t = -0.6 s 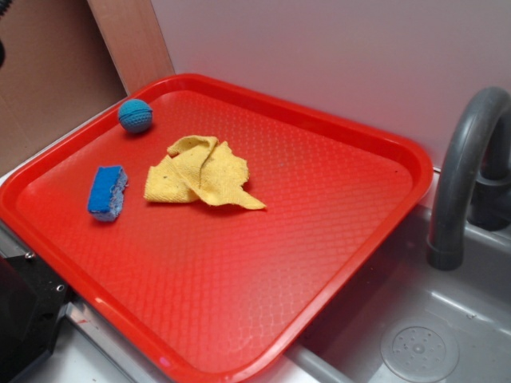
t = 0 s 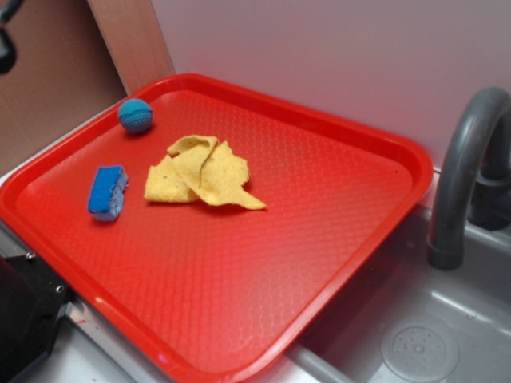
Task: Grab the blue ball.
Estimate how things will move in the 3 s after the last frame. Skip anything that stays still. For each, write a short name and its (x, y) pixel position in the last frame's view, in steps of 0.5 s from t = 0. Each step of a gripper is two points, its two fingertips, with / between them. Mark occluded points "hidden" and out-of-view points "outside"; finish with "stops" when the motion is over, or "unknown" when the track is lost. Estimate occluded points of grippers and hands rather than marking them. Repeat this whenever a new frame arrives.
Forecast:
robot's right gripper: outside/(29, 16) (28, 26)/(92, 4) (85, 53)/(144, 31) (100, 85)/(151, 66) (99, 104)/(148, 87) (111, 107)/(158, 92) (114, 113)/(157, 107)

